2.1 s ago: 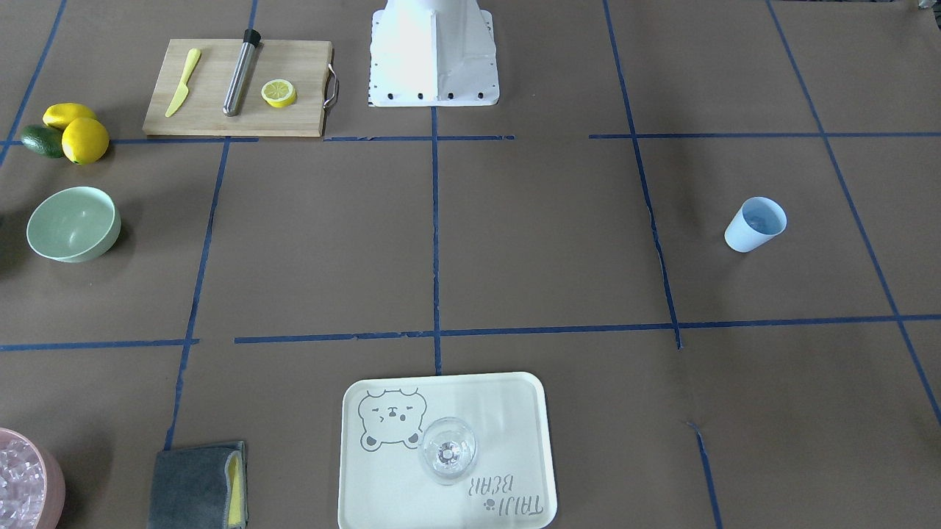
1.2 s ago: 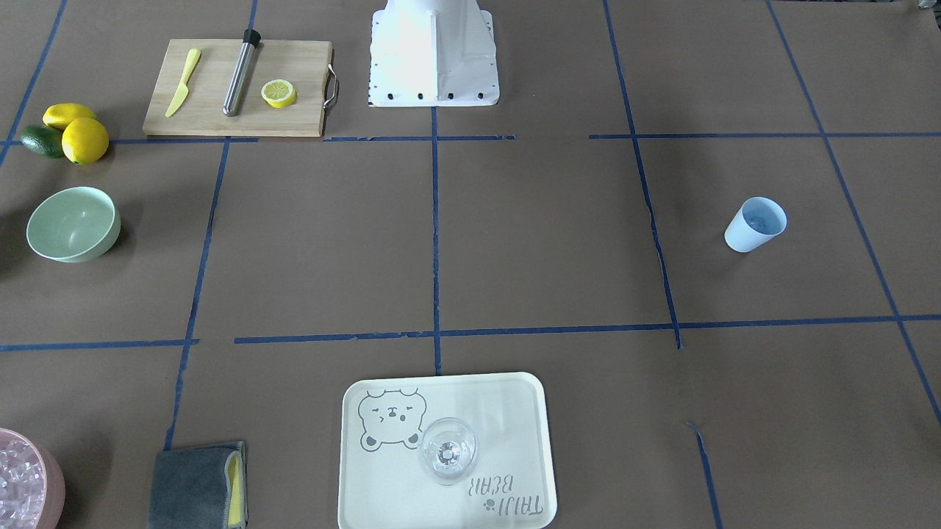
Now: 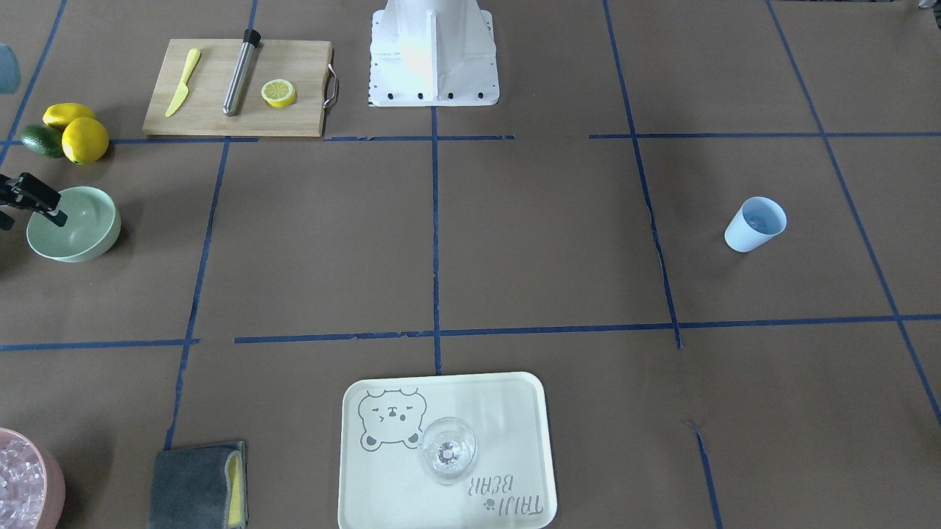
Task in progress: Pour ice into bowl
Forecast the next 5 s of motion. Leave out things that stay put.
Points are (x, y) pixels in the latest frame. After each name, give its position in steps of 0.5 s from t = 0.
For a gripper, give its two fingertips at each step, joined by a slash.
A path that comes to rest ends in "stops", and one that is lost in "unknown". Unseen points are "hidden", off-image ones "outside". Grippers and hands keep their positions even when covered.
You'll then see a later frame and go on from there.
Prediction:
green bowl: (73, 225) (73, 215) (73, 205) (73, 194) (186, 197) (304, 200) (394, 209) (449, 226) (503, 243) stops
robot's left gripper: outside outside outside outside outside outside/(898, 161) (923, 179)/(867, 165) (869, 191)/(816, 181) (845, 188)/(792, 179) (838, 184)/(785, 179) (811, 177)/(762, 177)
robot's right gripper: (61, 222)/(12, 226) (69, 226)/(26, 228) (59, 226)/(52, 227) (47, 205)/(45, 206) (137, 221)/(135, 221) (290, 212)/(288, 212) (365, 197)/(363, 197) (432, 220)/(430, 220) (470, 241)/(468, 241) (486, 240)/(463, 236) (492, 227)/(441, 216)

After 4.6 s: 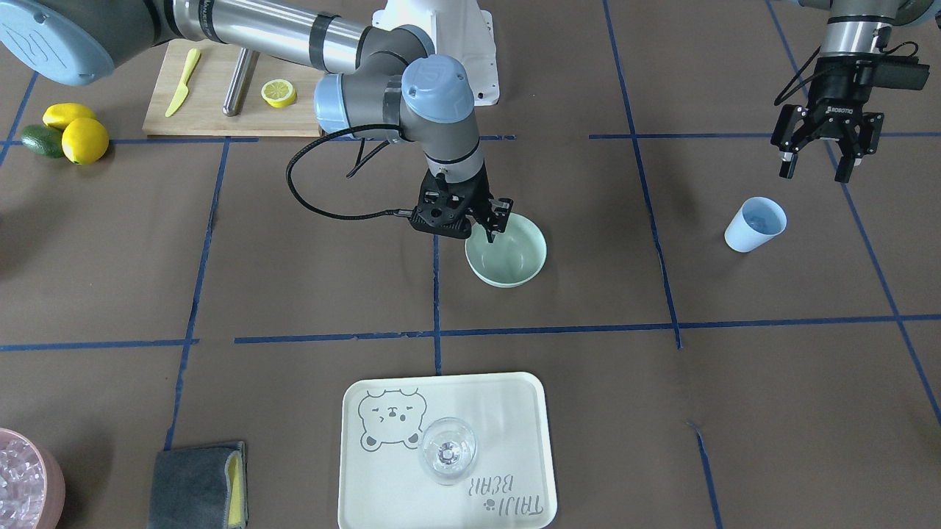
light blue cup: (754, 225) (754, 225) (754, 225) (754, 225) (756, 225) (759, 226) (763, 228) (766, 229) (772, 229) (777, 228) (767, 227)
robot's left gripper: (840, 182)/(787, 179) (802, 177)/(755, 177) (771, 183)/(725, 188) (768, 199)/(722, 205) (758, 208)/(713, 214) (777, 215)/(732, 224) (775, 224)/(730, 233) (788, 232)/(743, 243) (788, 239)/(746, 250) (792, 247)/(758, 256) (796, 242)/(754, 247)
robot's right gripper: (490, 238)/(462, 233) (486, 224)/(433, 214) (426, 210)/(366, 203) (361, 207)/(298, 206) (329, 208)/(266, 210) (324, 211)/(259, 213) (320, 213)/(256, 214) stops

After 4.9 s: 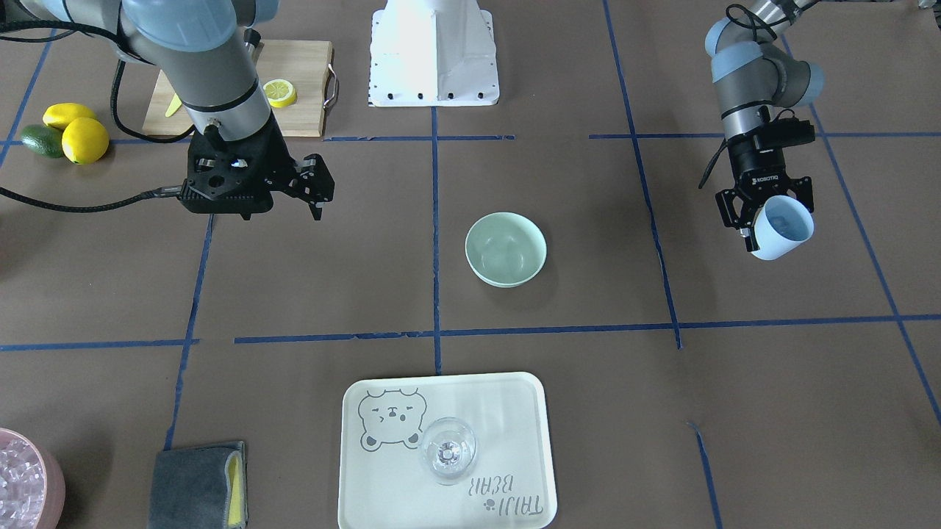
light blue cup: (781, 228) (732, 224) (683, 221) (626, 212) (576, 201) (550, 198) (543, 204) (547, 211) (555, 217) (564, 221) (573, 225)
ice cubes: hidden hidden hidden hidden (576, 199) (550, 196) hidden hidden hidden hidden hidden
robot's left gripper: (795, 245)/(756, 252) (779, 237)/(733, 241) (716, 242)/(668, 244) (646, 238)/(601, 239) (591, 221)/(550, 221) (572, 216)/(533, 220) (566, 222)/(531, 230) (574, 228)/(543, 239) (581, 235)/(558, 246) (588, 236)/(575, 250) (589, 234)/(585, 249)
robot's right gripper: (316, 216)/(252, 216) (312, 218)/(248, 219) (307, 222)/(244, 223) (304, 224)/(242, 224) (301, 225)/(239, 225) (297, 226)/(235, 225) stops

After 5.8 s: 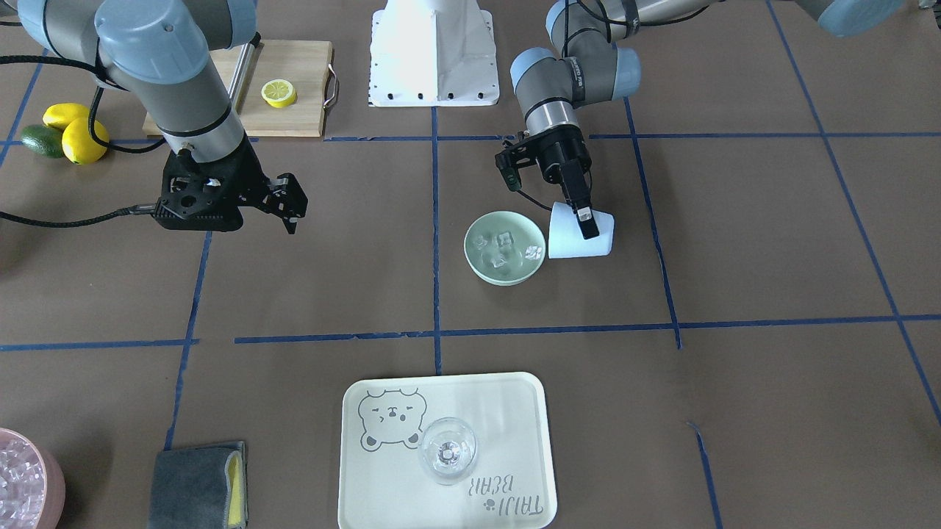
light blue cup: (579, 232) (587, 231) (594, 230) (620, 226) (708, 211) (764, 200) (795, 191) (823, 184) (817, 186) (818, 189) (827, 194)
robot's left gripper: (593, 239)/(596, 253) (593, 239)/(598, 252) (593, 237)/(598, 251) (628, 232)/(631, 246) (717, 219)/(711, 234) (823, 200)/(807, 217) (860, 198)/(829, 215) (854, 197)/(812, 210) (836, 205)/(789, 210) (836, 209)/(791, 210) (841, 215)/(802, 214)

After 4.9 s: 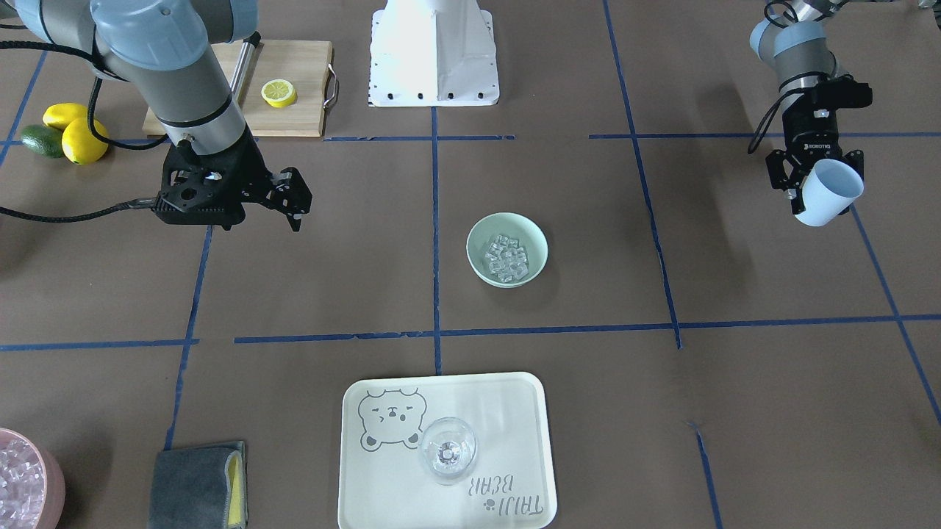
light blue cup: (828, 193) (824, 199) (820, 205) (816, 211) (804, 216) (792, 220) (779, 224) (775, 224) stops
robot's left gripper: (842, 213)/(801, 213) (849, 219)/(812, 220) (849, 223)/(811, 225) (831, 231)/(793, 233) (819, 235)/(782, 237) (809, 240)/(772, 242) (790, 244)/(753, 245) (782, 243)/(747, 242) (782, 242)/(745, 240) (787, 236)/(738, 234) (794, 226)/(744, 222)

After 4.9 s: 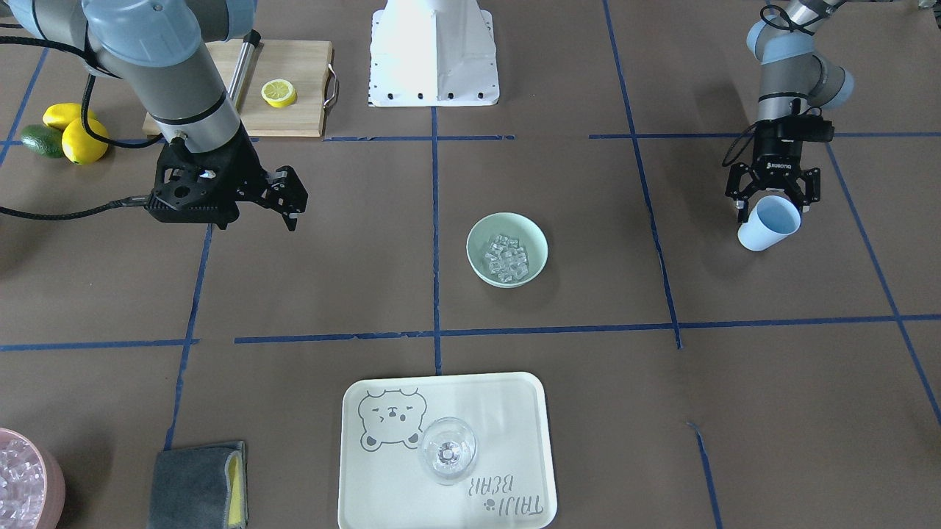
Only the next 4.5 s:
robot's left gripper: (793, 227)/(744, 223) (793, 225)/(743, 221) (793, 224)/(744, 220) (797, 221)/(748, 216) (790, 216)/(743, 210) (778, 211)/(732, 203) (783, 194)/(738, 184) (766, 165)/(726, 147) (733, 131)/(699, 106) (714, 134)/(674, 114)
robot's right gripper: (291, 226)/(229, 225) (291, 227)/(228, 226) (291, 227)/(228, 226) (290, 227)/(227, 226) (285, 229)/(221, 228) (283, 229)/(220, 228) (284, 229)/(220, 227) (284, 227)/(220, 226) (322, 208)/(261, 207) (375, 209)/(317, 208)

